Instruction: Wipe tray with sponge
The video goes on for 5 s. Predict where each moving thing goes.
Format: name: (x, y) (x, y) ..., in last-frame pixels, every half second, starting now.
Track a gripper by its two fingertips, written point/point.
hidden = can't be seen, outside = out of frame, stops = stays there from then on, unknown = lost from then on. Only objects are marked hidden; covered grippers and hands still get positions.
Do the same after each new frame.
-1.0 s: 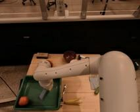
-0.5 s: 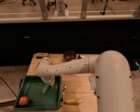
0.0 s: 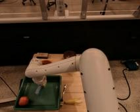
blue-gray sponge: (39, 90) (39, 99) (47, 97) (49, 93) (42, 95) (35, 98) (45, 96) (47, 91) (41, 89) (39, 97) (41, 97)
robot's right gripper: (43, 88)/(41, 88) (42, 97)/(40, 96) (53, 94)/(51, 94) (53, 89)/(51, 89) (41, 89)/(39, 89) (39, 95)/(37, 95) (50, 96)/(48, 96) (52, 87)/(50, 87) (44, 87)/(42, 87) (42, 94)/(40, 95) (44, 95)/(43, 95)

